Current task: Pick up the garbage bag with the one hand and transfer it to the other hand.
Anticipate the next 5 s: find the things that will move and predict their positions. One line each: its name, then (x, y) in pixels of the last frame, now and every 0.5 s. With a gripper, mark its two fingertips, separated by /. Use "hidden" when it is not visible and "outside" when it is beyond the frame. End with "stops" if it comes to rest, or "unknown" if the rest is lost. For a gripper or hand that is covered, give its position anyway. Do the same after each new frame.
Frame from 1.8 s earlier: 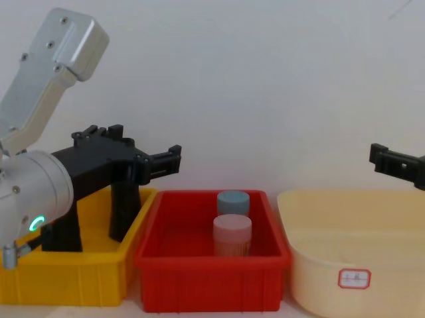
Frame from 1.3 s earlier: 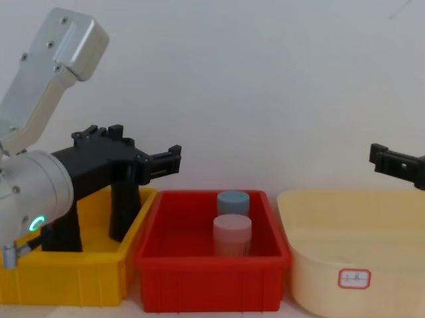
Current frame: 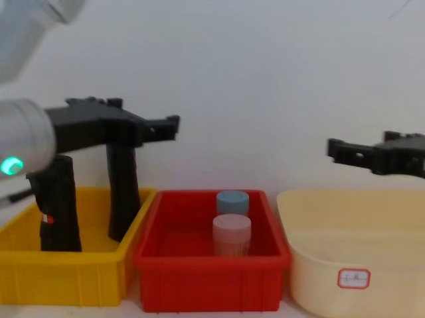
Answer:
black garbage bag roll: (59, 208) (59, 208) (59, 208) (59, 208) (59, 208) (61, 207) (66, 206) (69, 205) stops
left gripper: (116, 109)/(175, 127) (36, 107)/(92, 121) (3, 168)/(32, 172) (20, 177)/(52, 181) (37, 185)/(72, 190) (50, 186)/(87, 192) (61, 182)/(97, 188) (66, 181)/(98, 186) stops
right gripper: (331, 150)/(387, 140) (262, 135)/(301, 132) (226, 138)/(263, 133) (216, 145)/(252, 138) (207, 152)/(241, 143) (204, 162)/(238, 151) (205, 177)/(239, 164) (204, 200)/(236, 185) (205, 220)/(235, 205) (212, 234)/(240, 218) (215, 240)/(240, 225)

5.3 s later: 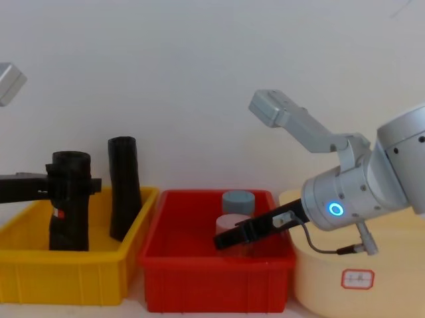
black garbage bag roll: (70, 205) (79, 184) (113, 125) (182, 67) (264, 50) (351, 61) (377, 65) (381, 66) (384, 66) stops
pink-lidded toothpick jar: (234, 243) (239, 225) (260, 177) (319, 144) (401, 146) (421, 242) hidden hidden hidden hidden hidden
left gripper: (68, 181)/(98, 185) (77, 156)/(107, 160) (112, 95)/(139, 96) (184, 39)/(206, 35) (270, 17)/(288, 11) (359, 26)/(377, 21) (386, 30)/(405, 25) (389, 30)/(409, 25) (393, 30)/(413, 25) stops
right gripper: (216, 242)/(239, 229) (221, 222)/(244, 210) (240, 171)/(265, 164) (297, 140)/(323, 134) (377, 142)/(403, 136) outside outside outside (424, 134)/(424, 129) (370, 104)/(402, 98) (310, 75)/(353, 62)

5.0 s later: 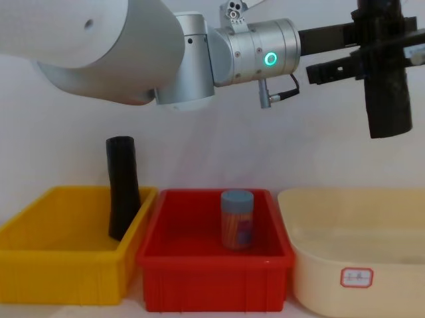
left gripper: (394, 30)/(414, 25) (392, 28)/(412, 23) (394, 31)/(414, 26) (394, 30)/(414, 25) (394, 30)/(414, 25) (394, 30)/(414, 25) (394, 30)/(414, 25) (394, 30)/(414, 25) (394, 30)/(414, 25) (390, 31)/(416, 25) (378, 33)/(422, 23)
right gripper: (310, 75)/(353, 62) (308, 76)/(349, 63) (329, 81)/(367, 70) (361, 99)/(387, 89) (384, 121)/(400, 107) (384, 119)/(400, 105) (365, 117)/(384, 104) (366, 114)/(382, 102) (367, 111)/(381, 100) (367, 109)/(380, 99) (373, 110)/(385, 100)

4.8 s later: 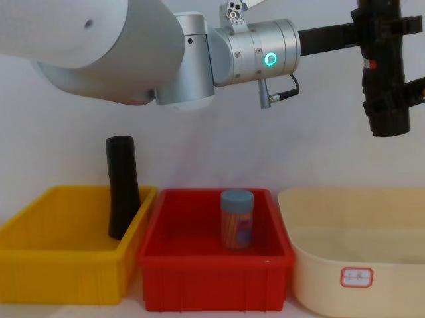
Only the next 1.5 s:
black garbage bag roll: (384, 66) (398, 70) hidden hidden
left gripper: (384, 32)/(420, 24) (369, 34)/(424, 23) stops
right gripper: (367, 109)/(380, 99) (381, 111)/(394, 102) outside outside

